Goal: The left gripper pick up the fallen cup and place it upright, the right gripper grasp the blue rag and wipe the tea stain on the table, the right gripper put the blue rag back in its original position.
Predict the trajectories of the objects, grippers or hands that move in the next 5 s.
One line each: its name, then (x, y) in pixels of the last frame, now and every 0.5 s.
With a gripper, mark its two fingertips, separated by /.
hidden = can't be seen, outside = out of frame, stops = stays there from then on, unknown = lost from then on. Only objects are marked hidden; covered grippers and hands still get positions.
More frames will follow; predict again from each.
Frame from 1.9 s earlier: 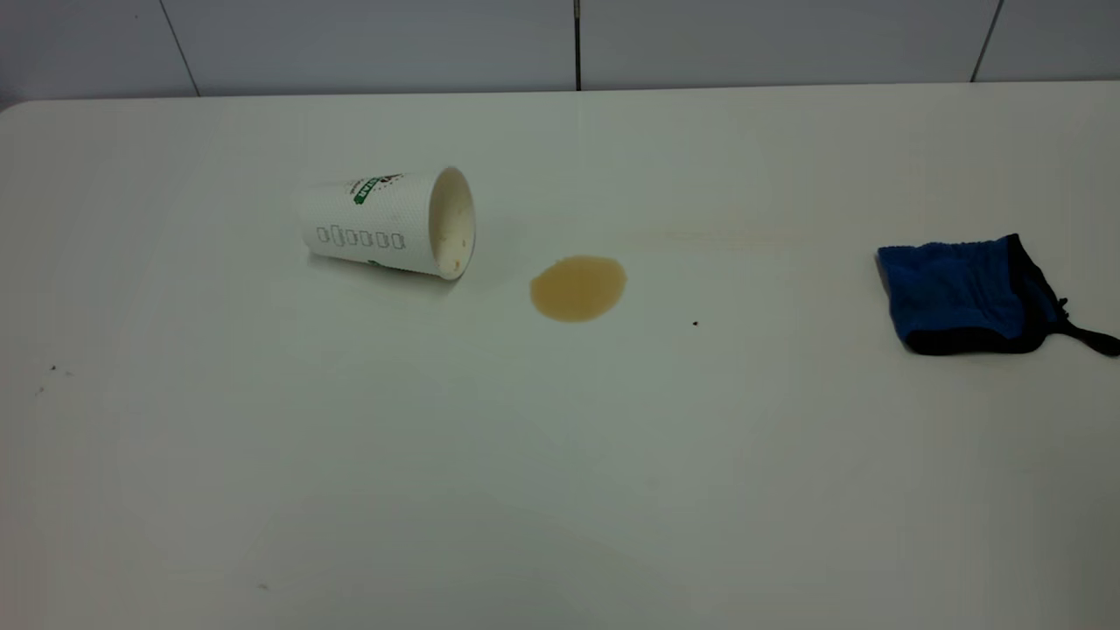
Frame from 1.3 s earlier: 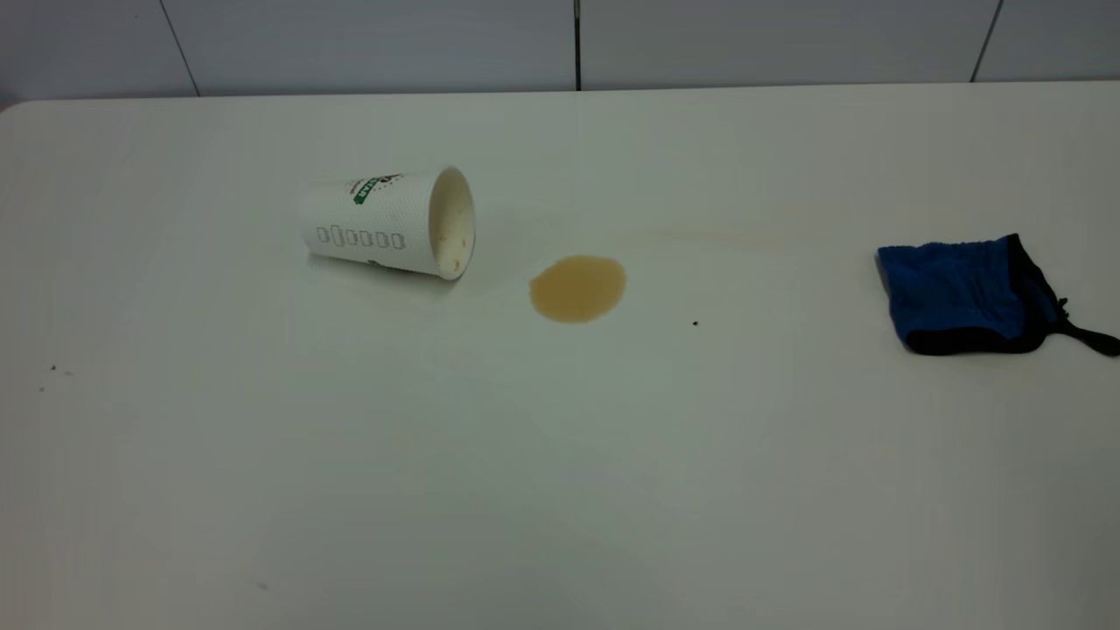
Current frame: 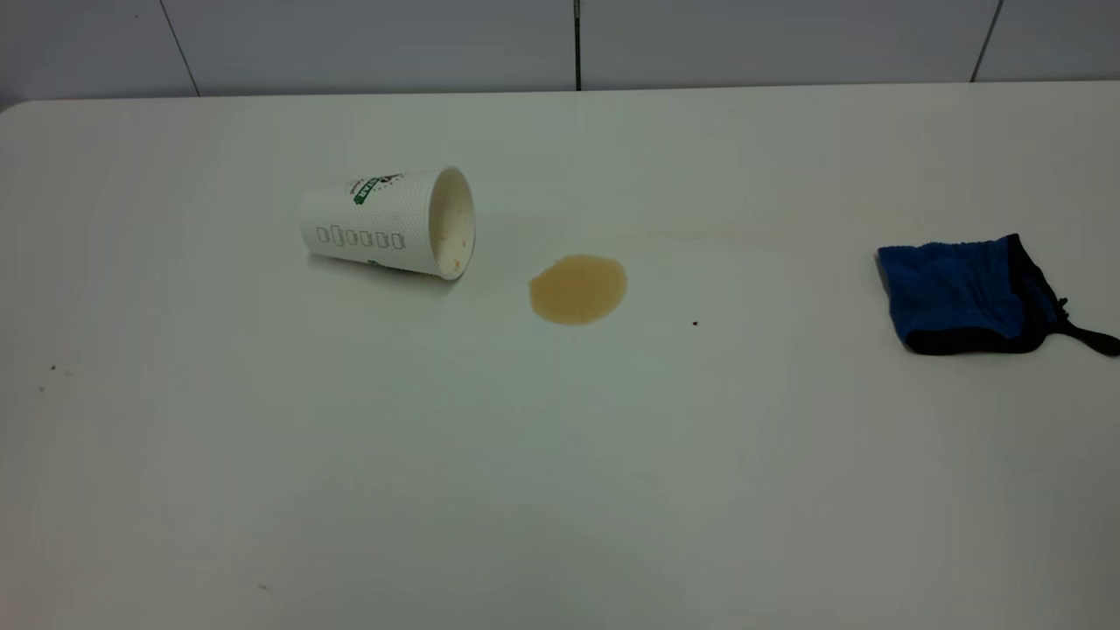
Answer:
white paper cup: (392, 222) (392, 222) (392, 222) (392, 222) (392, 222) (388, 225) (411, 121) (376, 99) (376, 145) (395, 182) (395, 182)
robot's left gripper: outside outside outside (304, 63)/(386, 132) (405, 128)/(475, 185) (390, 177)/(440, 216) (367, 81)/(368, 82) (296, 31)/(298, 32) (319, 132)/(323, 132) (328, 161)/(374, 152) outside

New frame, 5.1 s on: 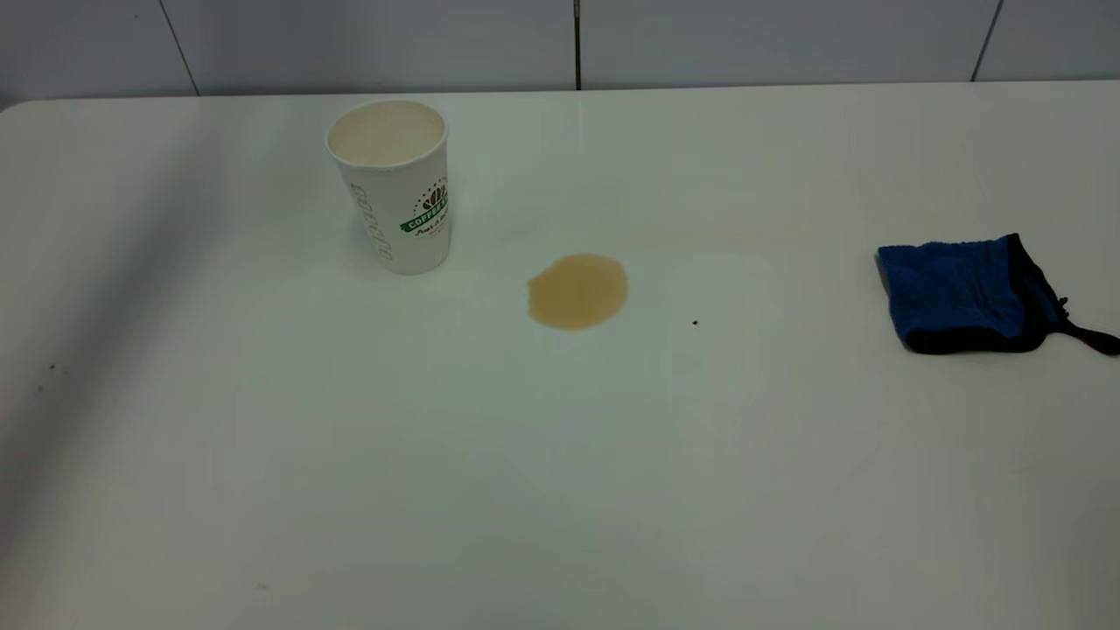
robot's right gripper: outside outside outside outside outside outside outside outside outside outside (1106, 63)/outside

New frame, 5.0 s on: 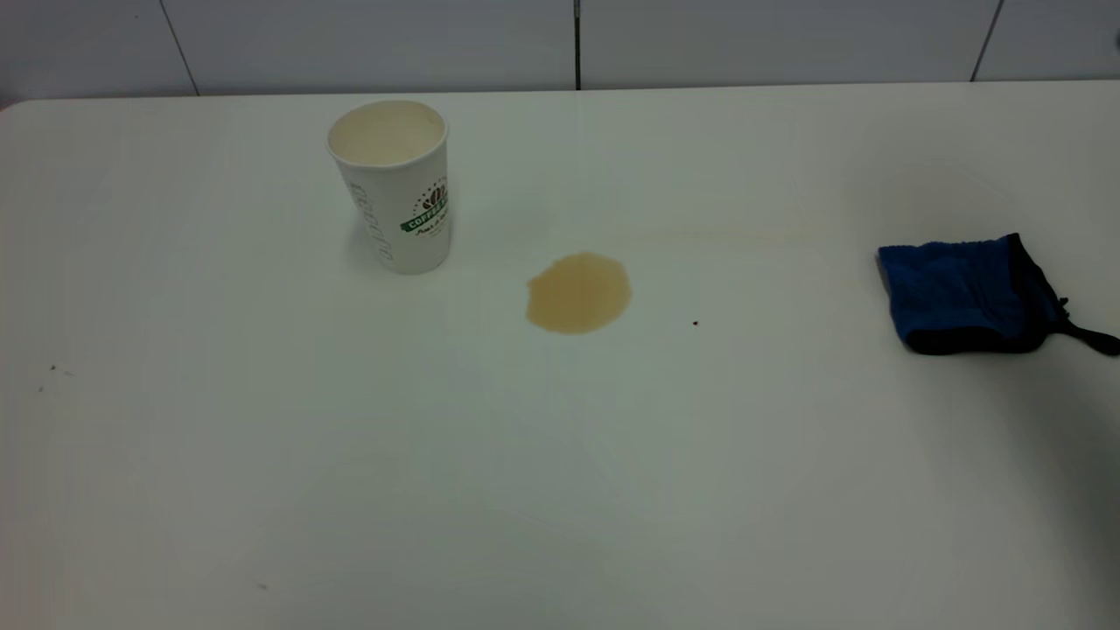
blue rag with black trim: (973, 297) (973, 297) (961, 298) (930, 300) (813, 327) (605, 352) (571, 282) (681, 254) (549, 292) (539, 252) (669, 222)
robot's right gripper: outside (931, 218)/(1019, 213) (927, 259)/(1007, 256) (935, 291)/(986, 290) (798, 314)/(806, 314) (595, 352)/(602, 350) (557, 278)/(564, 276) (667, 256)/(674, 254) (534, 287)/(540, 285) (521, 245)/(528, 243) (656, 219)/(662, 218)

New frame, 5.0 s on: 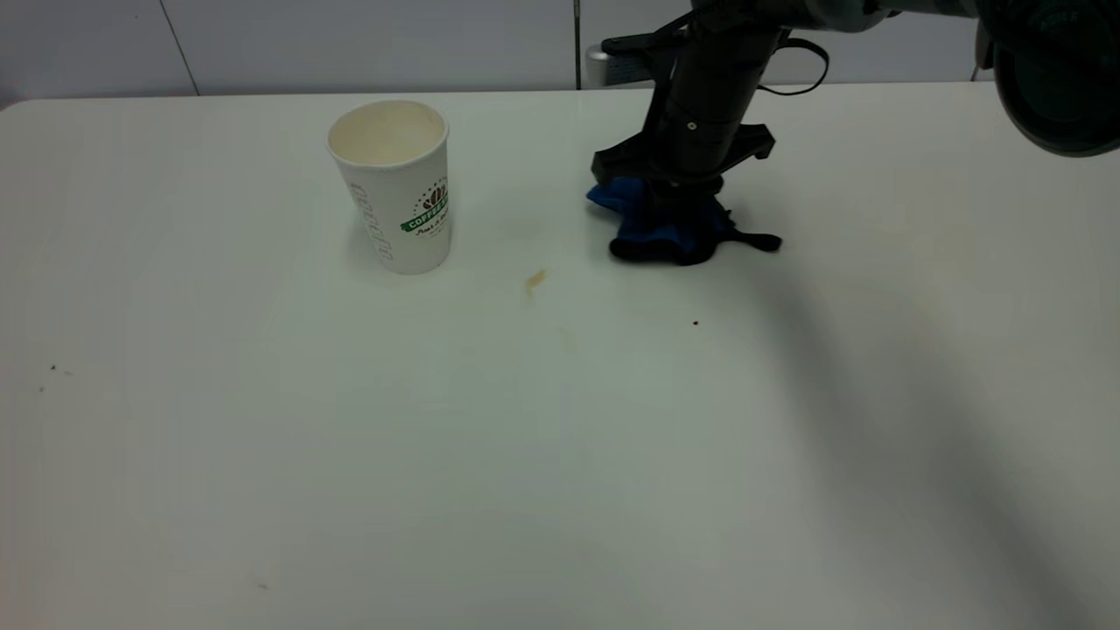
blue rag with black trim: (669, 222) (593, 234) (544, 253) (534, 281) (726, 254) (879, 220) (889, 219) stops
robot's right gripper: (656, 219)/(662, 218) (630, 226)/(636, 225) (507, 237)/(514, 236) (518, 280)/(526, 278) (711, 255)/(719, 253) (864, 213)/(873, 212) (859, 214)/(927, 208) (849, 34)/(937, 31) outside outside outside

